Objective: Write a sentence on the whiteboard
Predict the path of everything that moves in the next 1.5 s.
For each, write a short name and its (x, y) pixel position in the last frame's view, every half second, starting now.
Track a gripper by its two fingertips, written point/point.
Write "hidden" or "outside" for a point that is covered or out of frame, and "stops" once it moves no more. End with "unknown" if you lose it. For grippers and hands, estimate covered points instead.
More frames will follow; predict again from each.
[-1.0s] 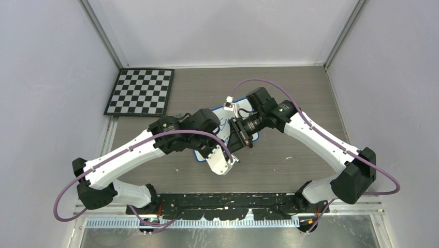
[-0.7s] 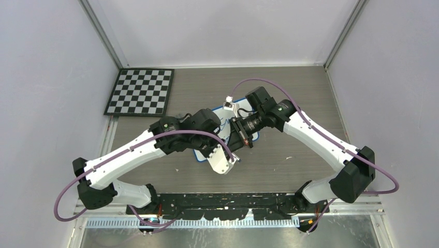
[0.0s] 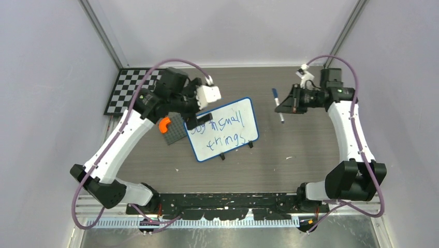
white marker with blue cap: (278, 105) (300, 129) (306, 135) (306, 135)
robot's left gripper: (198, 99)/(205, 122) (166, 103)/(182, 109) (164, 122)/(180, 125) (157, 123)/(172, 124)
robot's right gripper: (276, 111)/(277, 111) (300, 134)/(301, 134) (306, 139)/(307, 139) (302, 137)/(314, 138)

